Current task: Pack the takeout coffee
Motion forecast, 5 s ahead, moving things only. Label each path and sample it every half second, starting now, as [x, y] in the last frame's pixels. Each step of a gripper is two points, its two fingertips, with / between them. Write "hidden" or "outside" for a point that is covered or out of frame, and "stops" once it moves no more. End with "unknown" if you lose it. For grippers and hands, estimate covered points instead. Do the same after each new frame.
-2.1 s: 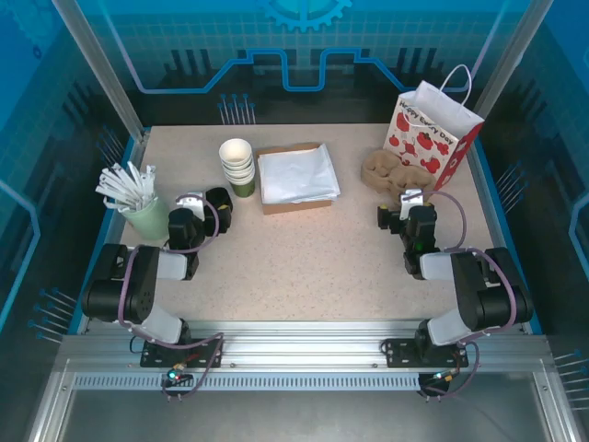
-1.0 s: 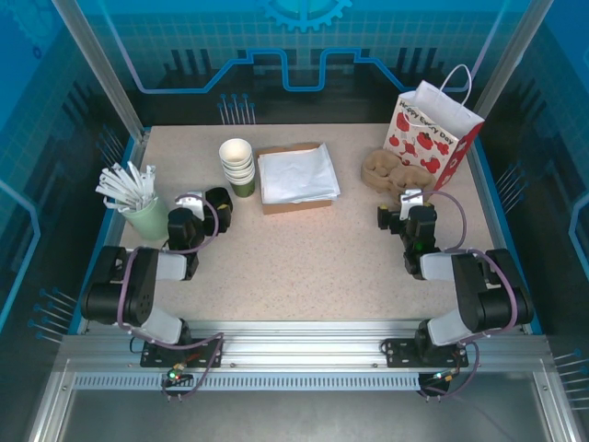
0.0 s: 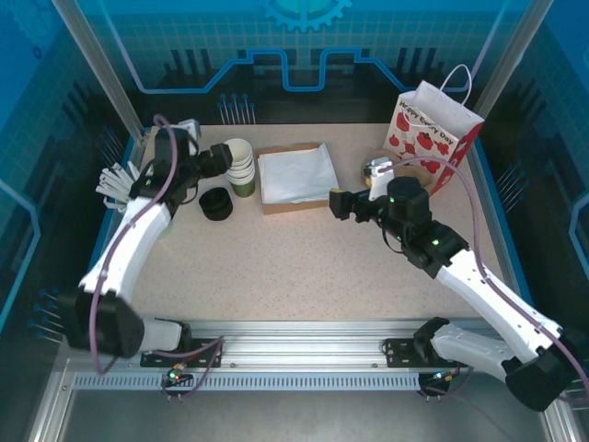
green paper cup: [237, 157] [237, 157] [237, 157] [236, 152] [235, 144] [269, 171] [286, 202] [296, 233] [305, 258] stops
robot's left gripper: [199, 158]/[225, 152] [216, 152]/[227, 151] [217, 151]/[224, 150] [219, 151]/[221, 151] [218, 138]/[218, 138] [240, 143]/[240, 143] [291, 239]/[291, 239] [290, 244]/[296, 246] [229, 199]/[249, 198] [209, 202]/[229, 205] [215, 197]/[230, 201]
robot's right gripper: [335, 190]/[367, 181] [319, 198]/[351, 187] [314, 202]/[346, 191] [314, 203]/[345, 192] [313, 201]/[345, 189] [331, 193]/[366, 178] [356, 198]/[393, 185] [353, 203]/[389, 190] [332, 212]/[364, 195] [320, 217]/[350, 198] [317, 220]/[346, 200]

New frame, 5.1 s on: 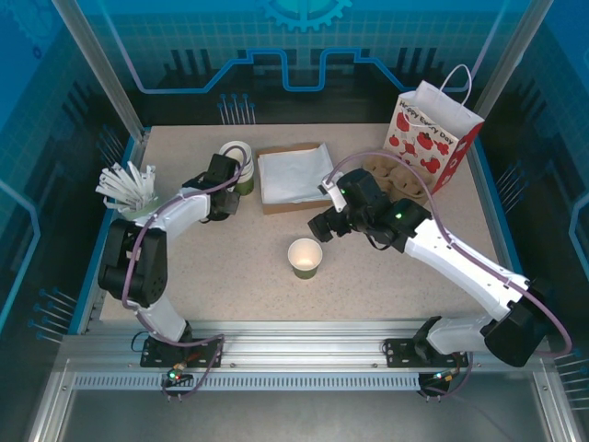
black plastic lid: [214, 200] [214, 200] [216, 198] [236, 188] [268, 186] [286, 196] [283, 197] [283, 198] [283, 199] [283, 197] [285, 194]
robot's left gripper: [216, 197]/[229, 201] [218, 198]/[225, 201] [217, 196]/[222, 197] [222, 187]/[225, 187] [274, 187]/[275, 187] [285, 192]/[285, 192] stops
robot's right gripper: [316, 221]/[346, 201] [315, 221]/[345, 201] [314, 221]/[343, 201] [310, 221]/[338, 200] [293, 211]/[309, 189] [295, 202]/[308, 183] [299, 205]/[311, 188] [298, 214]/[307, 199] [296, 217]/[303, 200] [287, 217]/[296, 201] [278, 215]/[287, 204]

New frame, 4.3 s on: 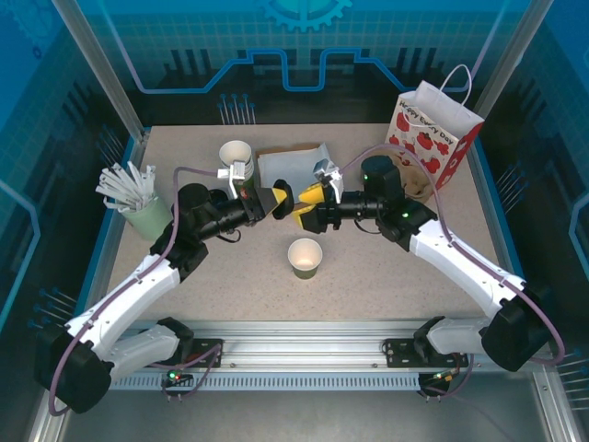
black plastic lid: [283, 199] [284, 195] [286, 191] [287, 190] [288, 194] [285, 194] [279, 191] [274, 188] [277, 193] [281, 196] [282, 197]
robot's left gripper: [285, 194]/[285, 194] [286, 193]/[286, 193] [284, 190]/[284, 190] [279, 193]/[281, 191] [280, 191]/[286, 187] [282, 192]/[288, 188] [282, 194]/[284, 193] [269, 183]/[270, 182] [279, 192]/[280, 191] stops
robot's right gripper: [294, 215]/[300, 199] [280, 216]/[291, 203] [281, 210]/[289, 202] [287, 205]/[295, 199] [285, 211]/[292, 204] [282, 217]/[289, 209] [283, 219]/[291, 208] [315, 213]/[337, 183] [301, 220]/[312, 190] [285, 204]/[296, 180] [281, 208]/[294, 187]

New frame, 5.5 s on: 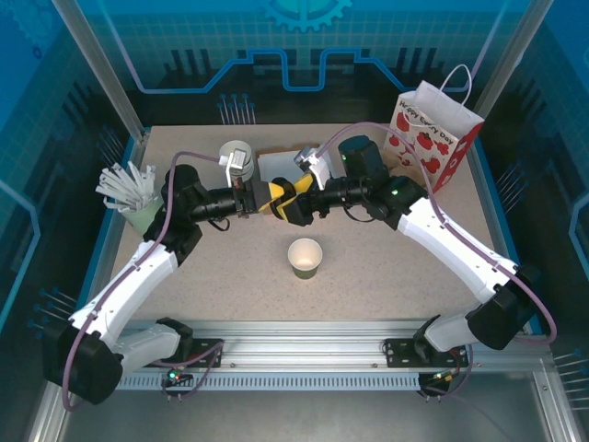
black plastic lid: [283, 198] [283, 198] [303, 231] [306, 246] [305, 251] stops
robot's left gripper: [282, 192]/[283, 191] [282, 192]/[282, 191] [255, 193]/[264, 188] [231, 202]/[247, 199] [224, 205]/[242, 202] [223, 207]/[241, 205] [222, 209]/[240, 206] [221, 210]/[239, 207] [220, 209]/[239, 207] [220, 213]/[239, 210] [225, 226]/[243, 223]
robot's right gripper: [280, 209]/[293, 190] [282, 208]/[292, 193] [308, 232]/[323, 219] [303, 257]/[317, 241] [302, 259]/[315, 242] stops

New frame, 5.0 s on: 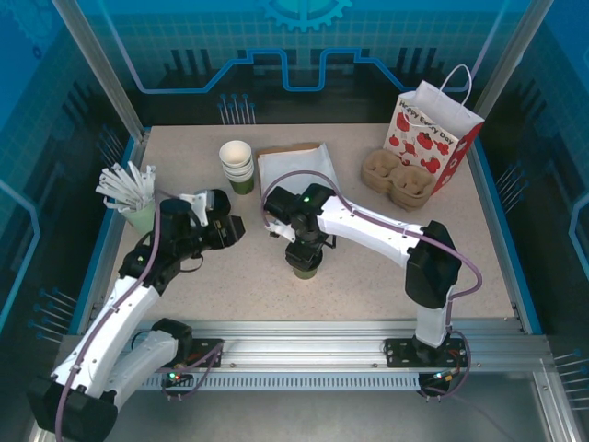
robot's left gripper: [225, 226]/[243, 223] [241, 258]/[255, 254] [241, 257]/[256, 253] [245, 253]/[261, 248] [278, 250]/[296, 247] [284, 251]/[295, 250] [284, 251]/[293, 251] [282, 252]/[295, 250] [271, 229]/[287, 227] [261, 226]/[277, 223] [259, 228]/[275, 225]
robot's right gripper: [303, 263]/[314, 246] [302, 263]/[313, 246] [302, 268]/[316, 245] [299, 263]/[315, 239] [313, 251]/[330, 242] [313, 249]/[325, 244] [312, 251]/[321, 247] [312, 247]/[325, 242] [315, 249]/[334, 243] [312, 254]/[324, 254] [308, 249]/[318, 250]

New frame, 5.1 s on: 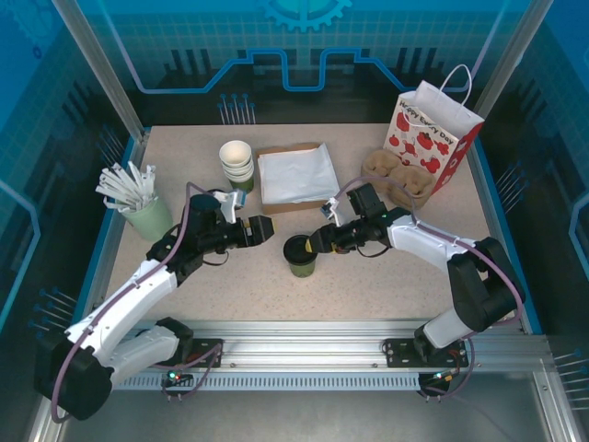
green paper cup: [301, 258] [294, 260] [278, 263] [271, 263] stops
black plastic lid: [300, 250] [294, 253] [277, 257] [270, 258] stops
robot's left gripper: [259, 228]/[275, 225] [256, 228]/[273, 226] [247, 225]/[264, 222] [244, 224]/[262, 221] [250, 204]/[268, 201] [257, 202]/[273, 198] stops
robot's right gripper: [307, 248]/[316, 249] [301, 252]/[310, 253] [285, 256]/[294, 256] [284, 244]/[299, 242] [365, 176]/[390, 169] [386, 171]/[406, 171] [387, 171]/[402, 165] [392, 174]/[405, 167] [393, 173]/[404, 166] [393, 174]/[403, 168] [391, 176]/[401, 170]

